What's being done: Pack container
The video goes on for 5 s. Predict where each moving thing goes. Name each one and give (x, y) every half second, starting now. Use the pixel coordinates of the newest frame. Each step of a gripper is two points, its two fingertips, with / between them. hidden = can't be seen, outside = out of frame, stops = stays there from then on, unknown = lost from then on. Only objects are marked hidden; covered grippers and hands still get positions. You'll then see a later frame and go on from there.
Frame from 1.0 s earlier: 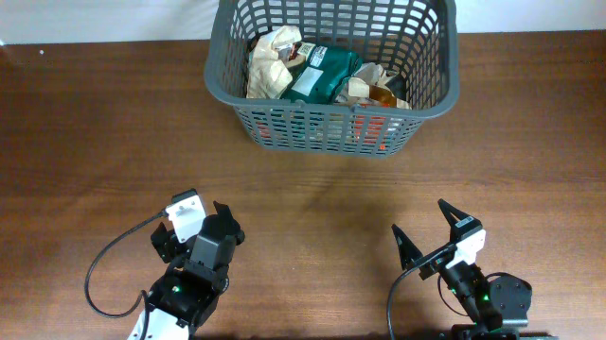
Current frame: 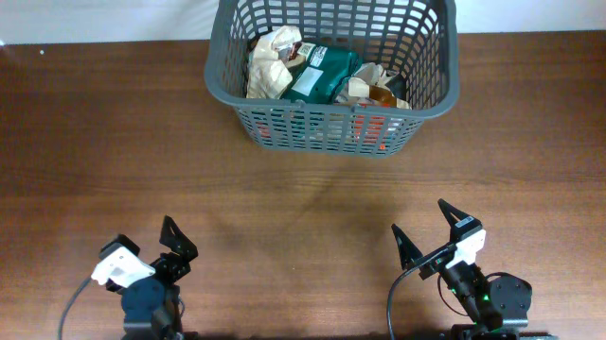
robot's left gripper: (128, 247)/(167, 218) (146, 247)/(183, 222) (135, 227)/(173, 204) (129, 226)/(165, 202) stops

